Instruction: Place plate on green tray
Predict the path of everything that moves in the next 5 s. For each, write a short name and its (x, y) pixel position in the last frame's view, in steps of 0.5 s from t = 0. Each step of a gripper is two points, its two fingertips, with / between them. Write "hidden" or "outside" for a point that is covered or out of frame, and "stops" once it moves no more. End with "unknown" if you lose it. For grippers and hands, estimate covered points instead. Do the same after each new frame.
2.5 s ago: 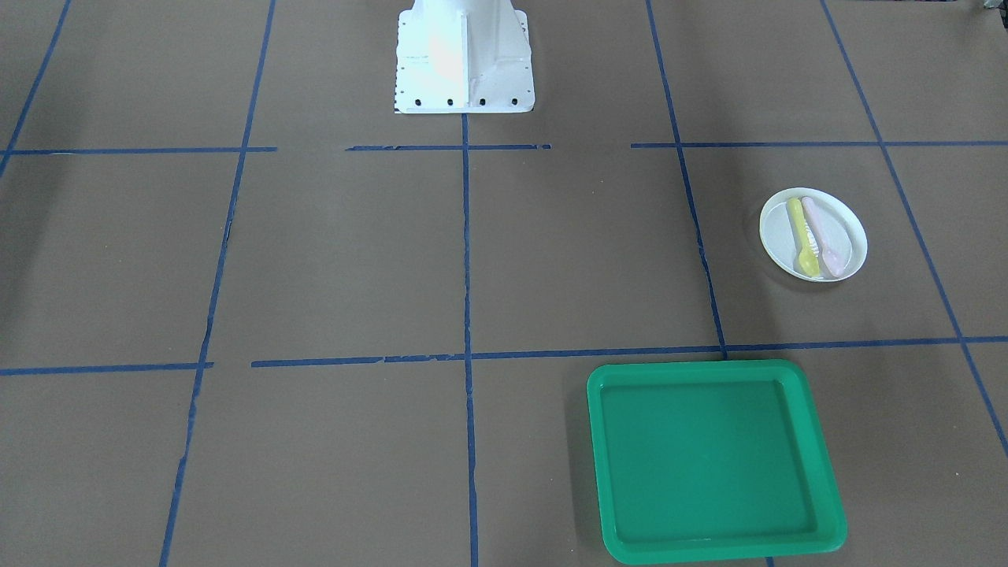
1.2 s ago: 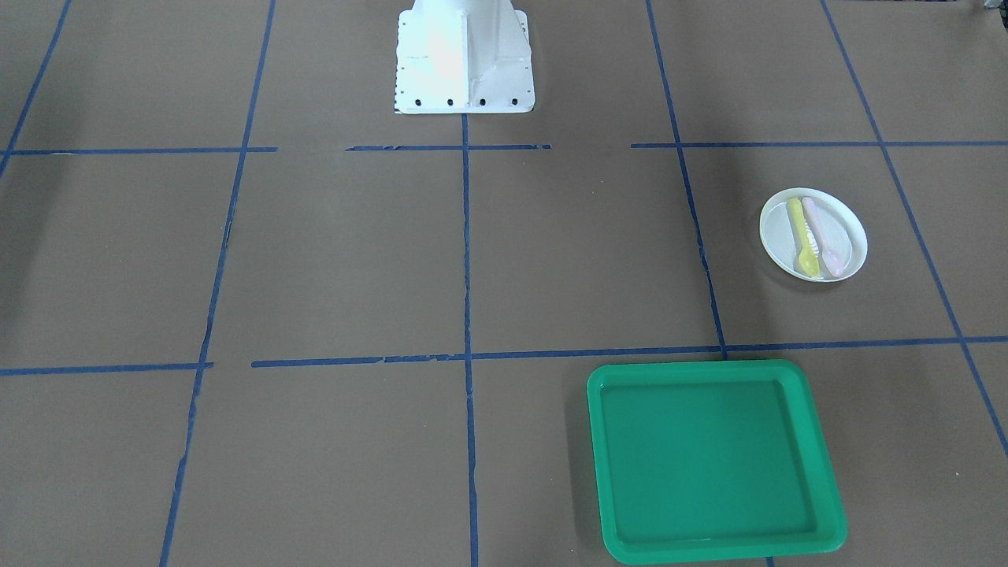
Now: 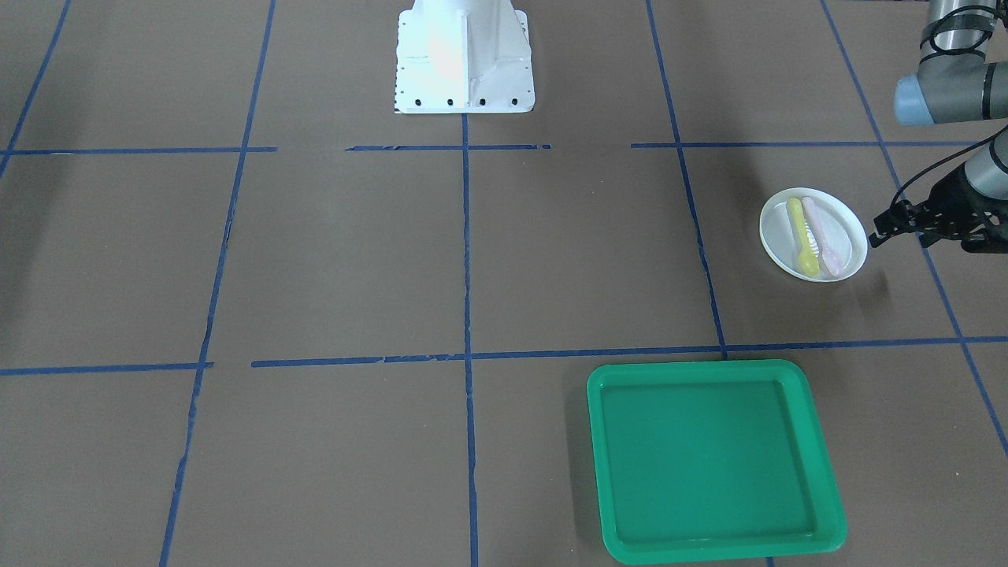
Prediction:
white plate: (813, 235) (813, 235) (812, 235) (810, 235) (806, 218) (812, 193) (806, 215) (773, 293) (740, 372) (729, 411) (720, 440)
yellow spoon: (803, 238) (803, 238) (803, 238) (802, 238) (794, 223) (799, 197) (793, 219) (761, 299) (729, 380) (719, 420) (710, 449)
pink spoon: (822, 235) (822, 235) (822, 235) (821, 235) (816, 220) (821, 197) (815, 219) (784, 295) (754, 372) (741, 408) (730, 434)
robot's left gripper: (920, 243)/(873, 243) (892, 242)/(847, 240) (878, 243)/(842, 240) (867, 244)/(844, 242) (854, 231)/(853, 231) (857, 196)/(856, 196) (867, 199)/(866, 199) (847, 289)/(846, 289) (795, 361)/(794, 361) (780, 392)/(779, 393) (759, 409)/(758, 410)

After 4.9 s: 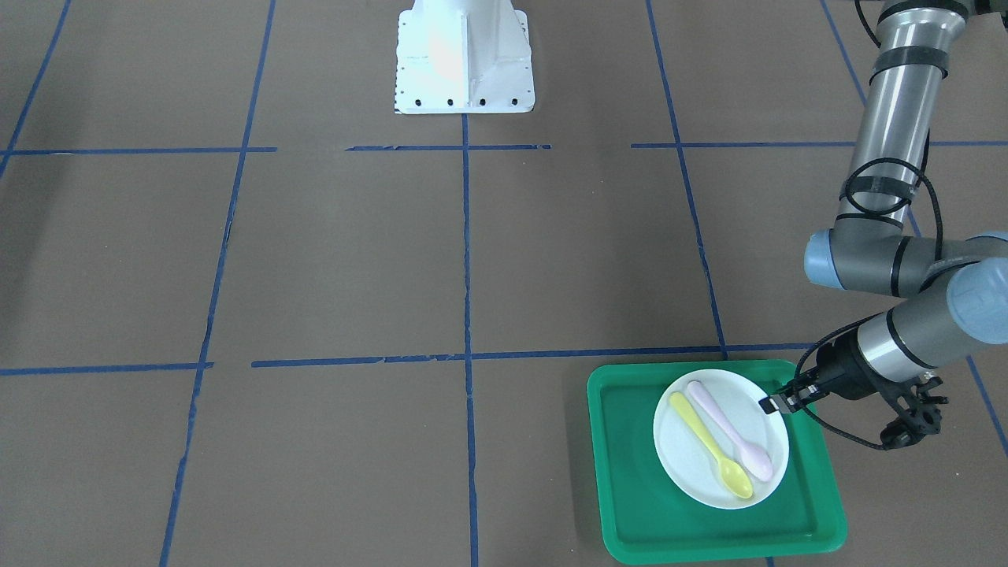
robot's left gripper: (765, 407)/(764, 407) (757, 410)/(756, 411) (760, 412)/(758, 412) (775, 404)/(754, 418) (799, 393)/(766, 413) (857, 358)/(818, 369) (962, 330)/(907, 326) outside/(974, 273) outside outside outside

